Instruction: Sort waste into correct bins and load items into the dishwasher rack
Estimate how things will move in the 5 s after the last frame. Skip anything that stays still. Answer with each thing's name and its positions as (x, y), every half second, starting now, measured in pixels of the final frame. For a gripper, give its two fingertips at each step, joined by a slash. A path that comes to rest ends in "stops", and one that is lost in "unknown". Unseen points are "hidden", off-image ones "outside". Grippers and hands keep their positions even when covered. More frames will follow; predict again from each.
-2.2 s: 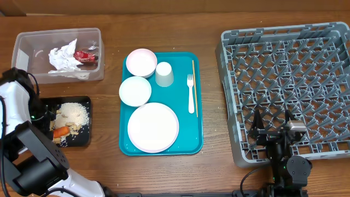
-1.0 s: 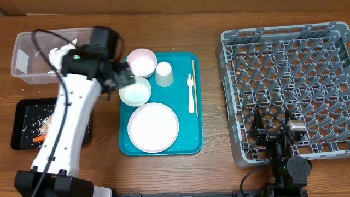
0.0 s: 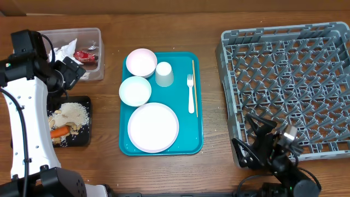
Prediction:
pale pink plate: (153, 127) (153, 127) (153, 127) (153, 127) (153, 127) (153, 127) (154, 128) (156, 128) (170, 114) (186, 95) (235, 56)
robot's left gripper: (63, 99)/(81, 74) (58, 101)/(75, 75) (55, 99)/(73, 74) (55, 100)/(72, 75) (55, 101)/(72, 75) (55, 101)/(72, 75) (55, 101)/(72, 75) (52, 102)/(70, 76) (52, 102)/(70, 76) (46, 104)/(65, 78) (46, 104)/(65, 79)
robot's right gripper: (234, 136)/(248, 114) (243, 127)/(256, 109) (224, 86)/(247, 81) (171, 115)/(193, 102) (167, 118)/(187, 109) (170, 119)/(185, 114) (174, 120)/(179, 119) (180, 124)/(180, 124) (185, 124)/(185, 124) (215, 92)/(215, 92) (269, 53)/(269, 53)

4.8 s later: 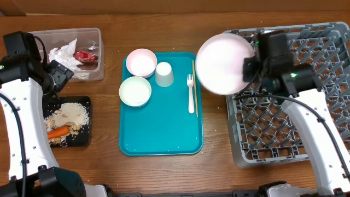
pale pink plate: (226, 64) (249, 43) (291, 38) (286, 52) (284, 60) (284, 60) (287, 60) (293, 60) (288, 36) (280, 44) (274, 49)
robot's right gripper: (255, 65)/(255, 65) (279, 43)/(279, 43) (318, 43)/(318, 43) (319, 42)/(319, 42) (294, 50)/(307, 49) (260, 59)/(271, 58) (261, 65)/(264, 65) (268, 55)/(269, 55) (279, 28)/(279, 28) (274, 39)/(274, 39) (271, 39)/(275, 41)

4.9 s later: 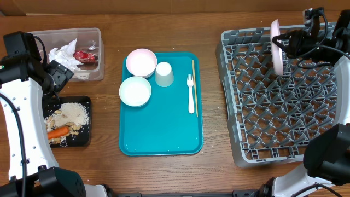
pale pink plate: (277, 48) (262, 55) (254, 60) (255, 58) (257, 57) (291, 45) (308, 40) (295, 47) (290, 52) (287, 55) (287, 55)
robot's right gripper: (273, 40)/(273, 40) (273, 39)/(277, 40) (288, 50)/(295, 53) (274, 60)/(281, 63) (280, 66)/(280, 66) (330, 41)/(330, 42) (345, 38)/(345, 38) (321, 40)/(321, 40) (293, 39)/(302, 38) (226, 36)/(255, 33) (161, 56)/(183, 47)

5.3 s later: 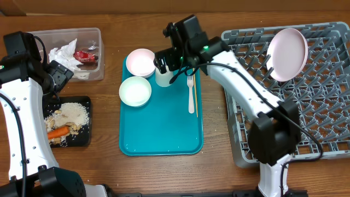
white cup: (164, 74) (164, 74) (166, 74) (189, 62) (271, 56) (344, 70) (332, 87) (328, 91) hidden (328, 91) (328, 91)
robot's right gripper: (156, 64)/(178, 56) (154, 73)/(175, 66) (160, 75)/(175, 70) (169, 74)/(184, 70) (301, 23)/(320, 31) outside (334, 68)/outside (316, 48)/(336, 69) (177, 58)/(199, 54) (144, 93)/(167, 89) (118, 107)/(138, 96)

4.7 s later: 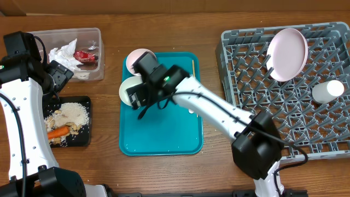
white bowl: (135, 91) (135, 91) (138, 92) (144, 94) (146, 95) (150, 96) (179, 90) (231, 77) (263, 77) (262, 87) (260, 86)
robot's right gripper: (131, 102)/(155, 92) (120, 106)/(138, 95) (125, 110)/(140, 99) (143, 112)/(150, 107) (144, 110)/(149, 107) (146, 108)/(148, 107) (169, 85)/(169, 85) (239, 59)/(239, 59) (267, 66)/(267, 66) (271, 80)/(271, 81) (266, 74)/(266, 75)

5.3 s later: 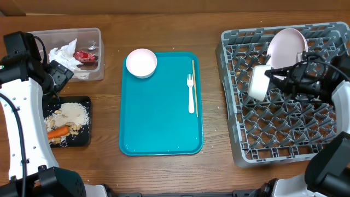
white bowl: (259, 83) (261, 86) (266, 91) (269, 95) (273, 98) (274, 101) (271, 103) (269, 106) stops
robot's right gripper: (265, 74)/(265, 74) (267, 79)/(267, 79) (283, 85)/(284, 86) (308, 94)/(311, 98) (284, 86)/(290, 91) (284, 95)/(288, 98) (277, 108)/(278, 108) (264, 103)/(267, 105) (192, 81)/(214, 85) (155, 65)/(175, 69) (145, 55)/(163, 59)

